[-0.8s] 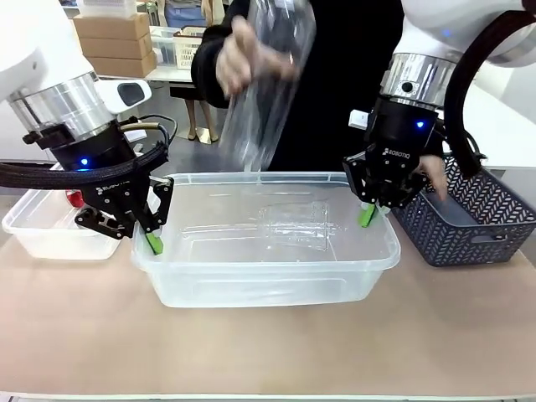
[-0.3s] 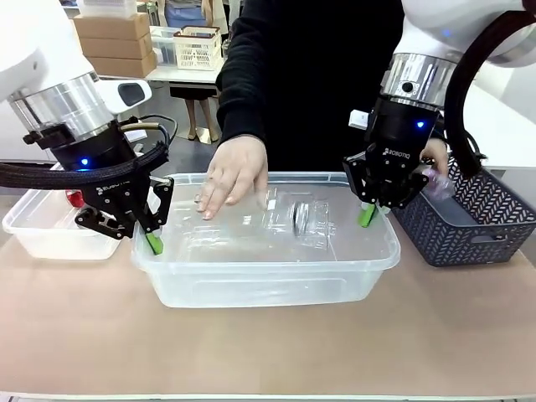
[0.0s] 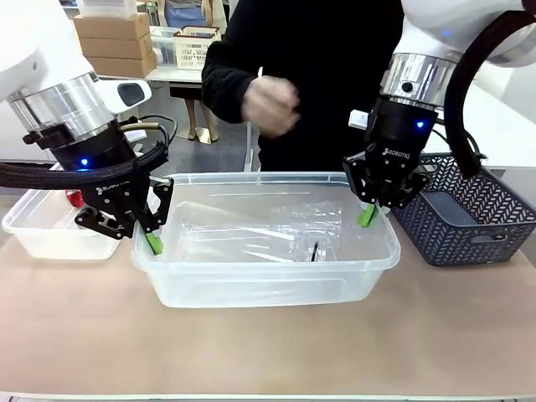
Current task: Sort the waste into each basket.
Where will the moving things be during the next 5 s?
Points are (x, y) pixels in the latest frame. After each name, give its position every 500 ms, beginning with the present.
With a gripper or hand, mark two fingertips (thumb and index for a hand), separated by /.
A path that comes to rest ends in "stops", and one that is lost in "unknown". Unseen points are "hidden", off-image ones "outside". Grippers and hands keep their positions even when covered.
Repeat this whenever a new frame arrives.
clear plastic bin: (266, 239) (266, 239) (266, 239) (266, 239) (264, 226) (257, 193) (255, 180) (256, 180) stops
large clear bottle: (248, 235) (245, 237) (242, 240) (241, 240) (239, 228) (235, 197) (234, 184) stops
water bottle with pink label and blue cap: hidden hidden (270, 202) (272, 203) (269, 194) (261, 170) (259, 160) (260, 160) (260, 161) (261, 163) (263, 164)
small transparent plastic container: (305, 224) (306, 227) (307, 228) (307, 227) (303, 215) (293, 187) (290, 175) stops
hand on the left: (296, 100)/(295, 120) (281, 155)/(274, 169) (252, 166)/(246, 175) (212, 144)/(214, 162) (191, 140)/(196, 171) (185, 130)/(191, 164) (187, 131)/(191, 164) (189, 134)/(193, 165) (191, 135)/(193, 167) (193, 138)/(195, 169) (195, 140)/(197, 171)
hand on the right: outside outside outside outside (347, 141)/(332, 181) (333, 138)/(320, 173) (327, 137)/(314, 171) (327, 137)/(314, 171) (325, 137)/(313, 172) stops
robot's left gripper: (158, 251)/(156, 251) (158, 251)/(156, 251) (158, 251)/(156, 251) (158, 251)/(156, 251) (158, 251)/(156, 252) (166, 203)/(165, 204) (176, 188)/(175, 189) (177, 189)/(176, 189) (179, 188)/(174, 190) (187, 180)/(168, 186) (173, 151)/(131, 165)
robot's right gripper: (367, 226)/(364, 226) (367, 226)/(364, 226) (367, 226)/(364, 226) (367, 226)/(364, 226) (366, 226)/(363, 225) (342, 184)/(339, 184) (332, 169)/(329, 169) (332, 169)/(329, 169) (333, 169)/(328, 169) (339, 160)/(321, 156) (357, 151)/(321, 142)

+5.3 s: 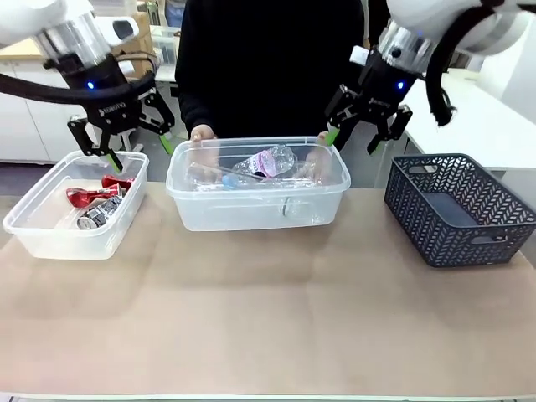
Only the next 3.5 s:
clear plastic bin: (258, 183) (257, 184) (260, 182) (263, 171) (245, 135) (221, 160) (198, 185) (180, 205)
large clear bottle: (237, 187) (236, 187) (239, 186) (245, 175) (232, 136) (213, 158) (194, 179) (178, 197)
water bottle with pink label and blue cap: (263, 164) (262, 164) (265, 164) (268, 157) (249, 125) (231, 152) (213, 180) (199, 202)
small transparent plastic container: (291, 177) (290, 177) (293, 176) (291, 168) (260, 137) (237, 165) (213, 193) (194, 215)
hand on the left: (196, 140)/(198, 171) (194, 140)/(196, 171) (199, 139)/(201, 170) (211, 130)/(210, 157) (206, 95)/(194, 111) outside outside outside
hand on the right: (322, 137)/(316, 175) (320, 137)/(314, 175) (324, 138)/(316, 174) (326, 134)/(314, 171) (307, 115)/(290, 172) outside outside outside
robot's left gripper: (168, 151)/(122, 167) (170, 150)/(123, 165) (171, 145)/(123, 160) (143, 165)/(76, 178) (144, 198)/(76, 211) (127, 150)/(80, 195) (2, 7)/(22, 101) outside/(17, 101)
robot's right gripper: (367, 153)/(328, 142) (364, 154)/(325, 143) (364, 152)/(326, 141) (458, 165)/(412, 151) (501, 212)/(451, 208) (500, 197)/(474, 159) outside outside

